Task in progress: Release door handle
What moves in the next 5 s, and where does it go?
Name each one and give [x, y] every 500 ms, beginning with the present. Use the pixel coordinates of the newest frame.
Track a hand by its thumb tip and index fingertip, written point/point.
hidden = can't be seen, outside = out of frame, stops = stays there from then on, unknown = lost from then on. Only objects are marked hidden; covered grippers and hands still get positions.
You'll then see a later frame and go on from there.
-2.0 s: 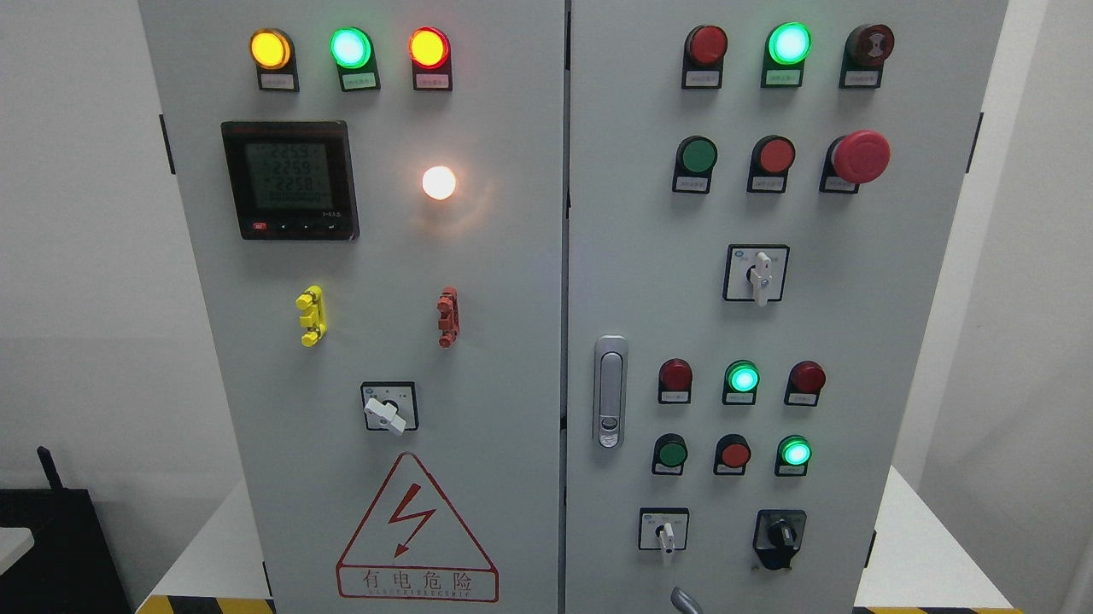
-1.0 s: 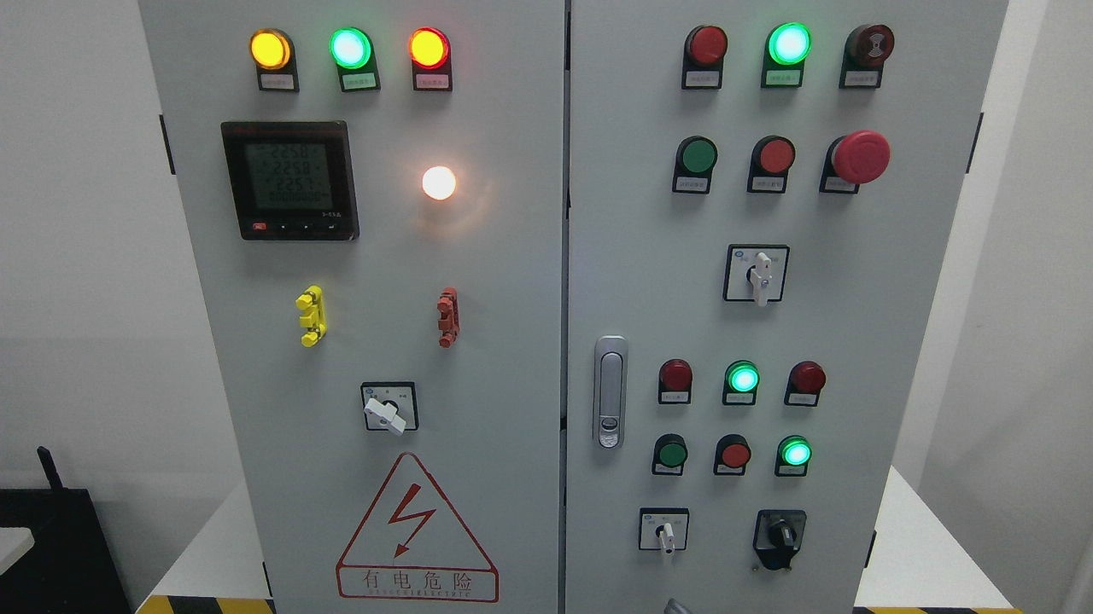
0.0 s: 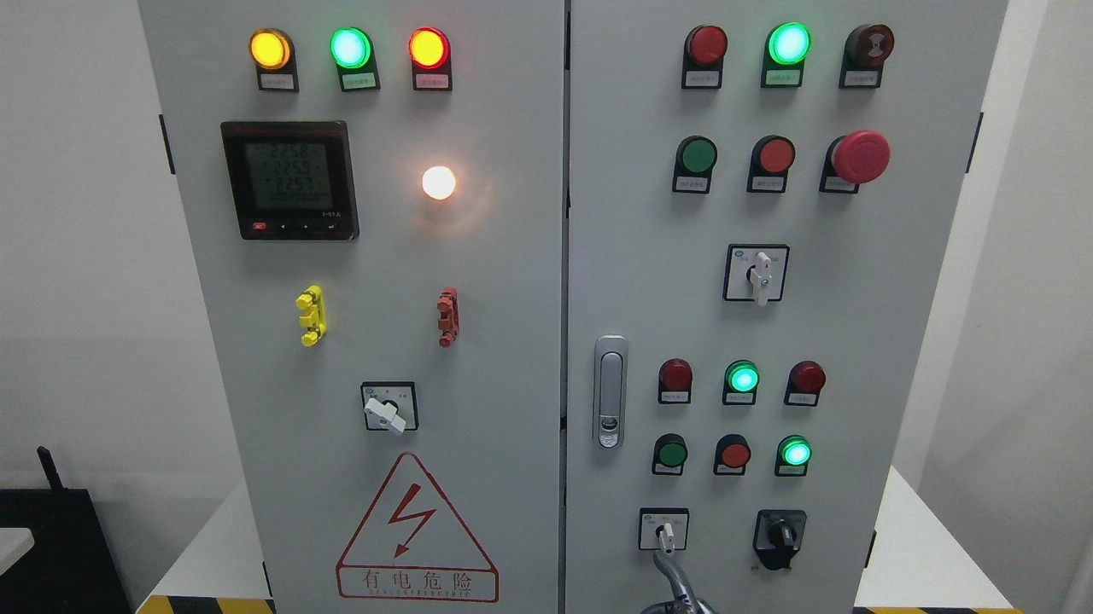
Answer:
grey five-fingered robot hand: [611, 612]/[661, 530] [594, 588]/[640, 501] [576, 563]/[620, 472] [560, 541]/[601, 447] [562, 532]/[604, 437] [564, 526]/[606, 432] [567, 527]/[606, 434] [569, 527]/[606, 434] [569, 529]/[606, 434] [569, 534]/[607, 437] [571, 538]/[609, 440]

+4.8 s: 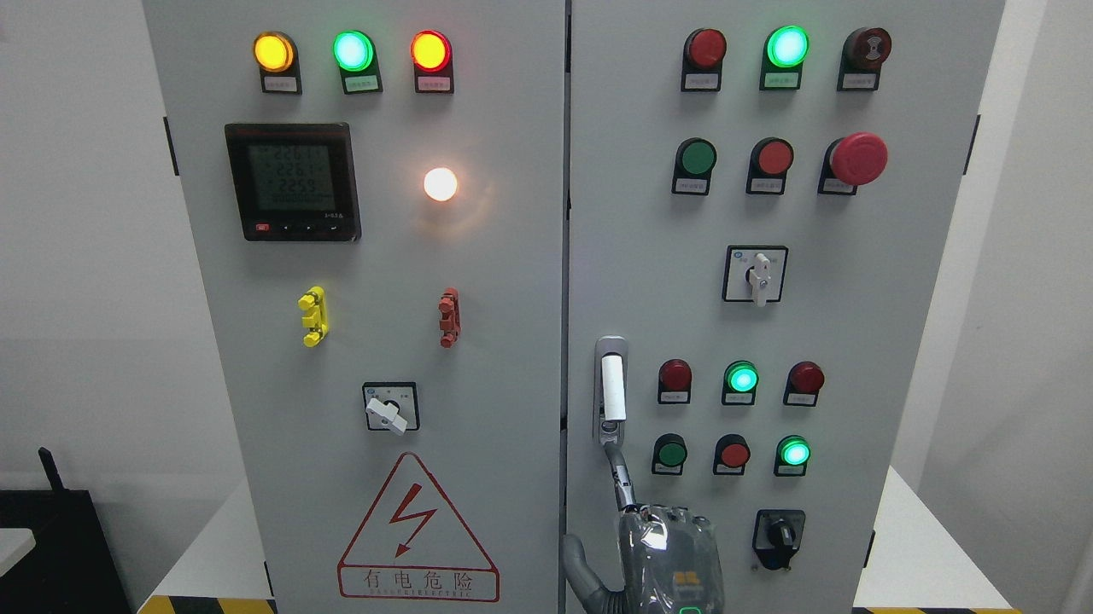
grey five-fingered robot hand: [570, 539]/[608, 440] [572, 536]/[610, 440] [571, 529]/[609, 440] [575, 522]/[613, 453] [582, 513]/[622, 476] [591, 490]/[634, 475] [599, 466]/[646, 473] [602, 445]/[653, 470] [596, 428]/[651, 462] [588, 423]/[642, 454] [591, 418]/[639, 452]

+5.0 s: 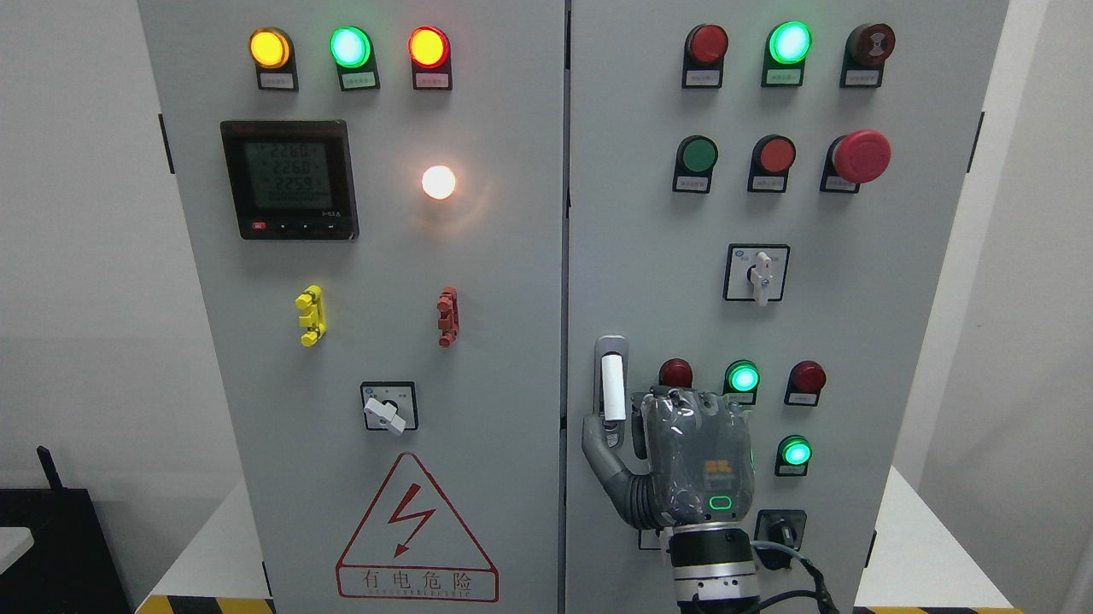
grey five-fingered robot hand: [591, 418]/[639, 452] [594, 416]/[640, 454] [598, 414]/[644, 455] [601, 415]/[646, 458] [605, 416]/[648, 460] [609, 413]/[651, 460] [615, 412]/[655, 460] [620, 411]/[658, 460] [623, 410]/[660, 459] [627, 407]/[663, 457] [633, 402]/[667, 455]

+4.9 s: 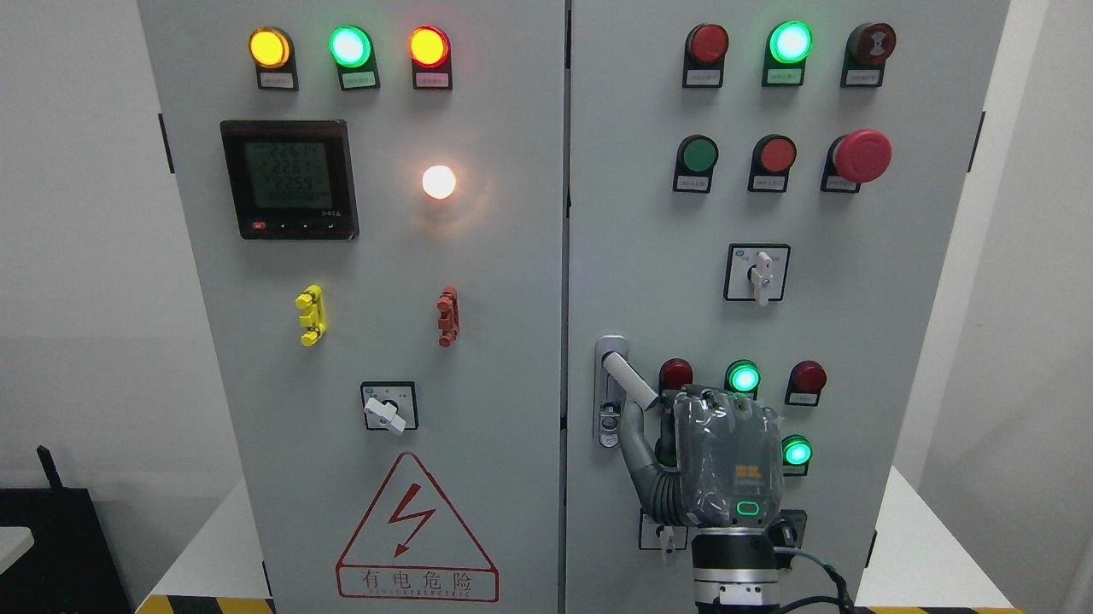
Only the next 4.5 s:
grey five-fingered robot hand: [632, 403]/[666, 455] [636, 401]/[668, 451] [639, 399]/[671, 447] [643, 397]/[673, 442] [645, 393]/[676, 438] [647, 389]/[680, 435] [648, 396]/[682, 441] [655, 444]/[681, 473] [679, 490]/[707, 466] [707, 488]/[740, 426]

